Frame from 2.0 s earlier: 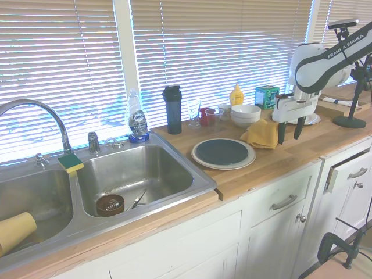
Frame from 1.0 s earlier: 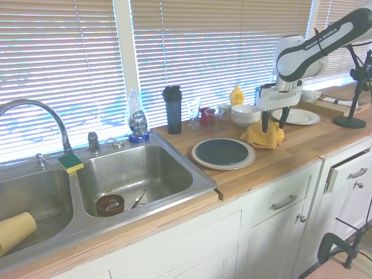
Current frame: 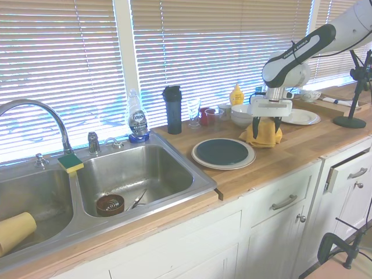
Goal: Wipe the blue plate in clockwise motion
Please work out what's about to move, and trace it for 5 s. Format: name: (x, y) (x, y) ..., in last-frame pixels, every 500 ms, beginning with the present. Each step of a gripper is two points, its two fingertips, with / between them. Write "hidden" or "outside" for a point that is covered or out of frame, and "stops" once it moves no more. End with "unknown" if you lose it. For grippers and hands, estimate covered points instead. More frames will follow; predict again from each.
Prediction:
yellow cloth: (262, 133) (260, 133) (259, 133) (258, 132) (257, 129) (252, 128) (240, 134) (228, 140) (231, 143) (231, 149) (226, 151)
robot gripper: (255, 139)/(276, 134) (254, 140)/(274, 135) (255, 140)/(272, 134) (257, 139)/(268, 134) (257, 133)/(265, 128) (251, 126)/(259, 121) (240, 132)/(248, 126) (229, 138)/(236, 131) (237, 145)/(244, 138) (235, 157)/(242, 149) (224, 160)/(231, 152)

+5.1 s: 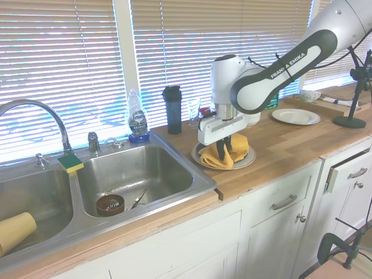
yellow cloth: (225, 151) (217, 141) (221, 137) (233, 143) (233, 148) (225, 149) (218, 144) (221, 139) (228, 139) (240, 131) (257, 119)
robot gripper: (222, 160)/(229, 152) (214, 146)/(222, 140) (225, 140)/(233, 134) (240, 146)/(247, 139) (236, 156)/(244, 148) (224, 157)/(232, 149) (216, 151)/(223, 144) (220, 145)/(227, 138) (233, 143)/(240, 136) (242, 129)/(249, 123) (259, 117)/(267, 111)

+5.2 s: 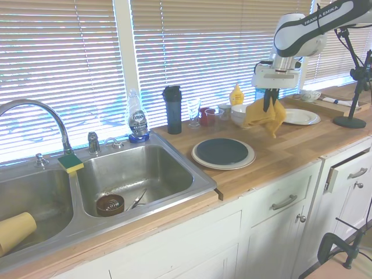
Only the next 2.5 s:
yellow cloth: (264, 115) (280, 120) (268, 134) stops
robot gripper: (266, 112)/(274, 106) (280, 118)/(288, 113) (265, 138)/(273, 133) (265, 139)/(275, 135) (266, 141)/(276, 137) (266, 141)/(277, 138)

